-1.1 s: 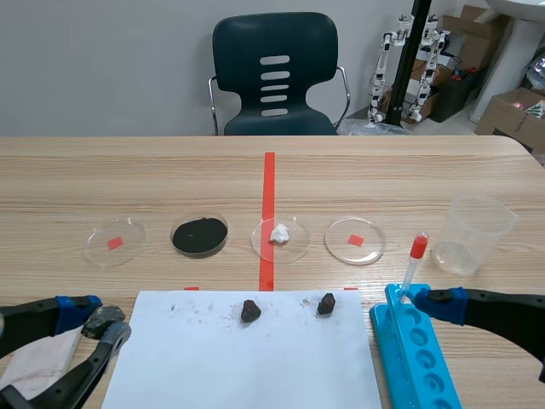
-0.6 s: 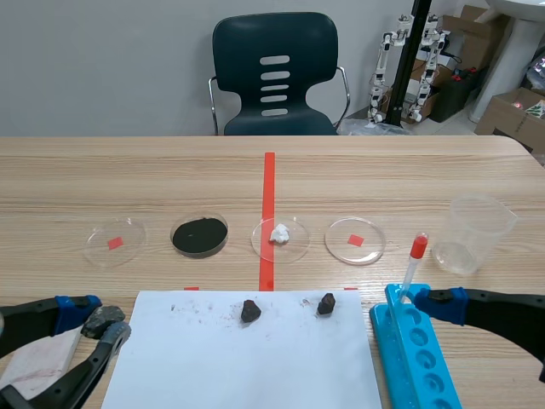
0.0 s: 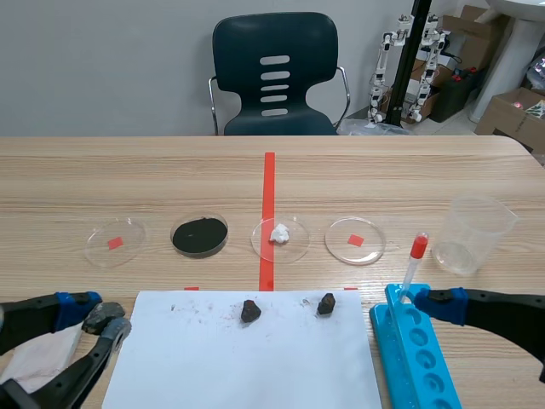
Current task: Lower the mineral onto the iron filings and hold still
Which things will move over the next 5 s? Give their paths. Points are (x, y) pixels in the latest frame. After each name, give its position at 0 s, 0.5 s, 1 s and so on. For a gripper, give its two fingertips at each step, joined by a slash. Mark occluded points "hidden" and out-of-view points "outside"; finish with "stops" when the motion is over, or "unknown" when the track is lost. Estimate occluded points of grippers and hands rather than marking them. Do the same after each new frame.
gray mineral rock: (104, 319) (106, 275) hidden hidden hidden hidden hidden hidden hidden (178, 212) (157, 257)
robot's left gripper: (97, 307)/(114, 320) (103, 270)/(116, 273) (151, 231)/(161, 232) (197, 209)/(207, 210) (197, 231)/(207, 231) (197, 231)/(207, 231) (197, 231)/(206, 231) (194, 231)/(203, 231) (198, 188)/(208, 189) (176, 208)/(187, 216) (144, 246)/(160, 261)

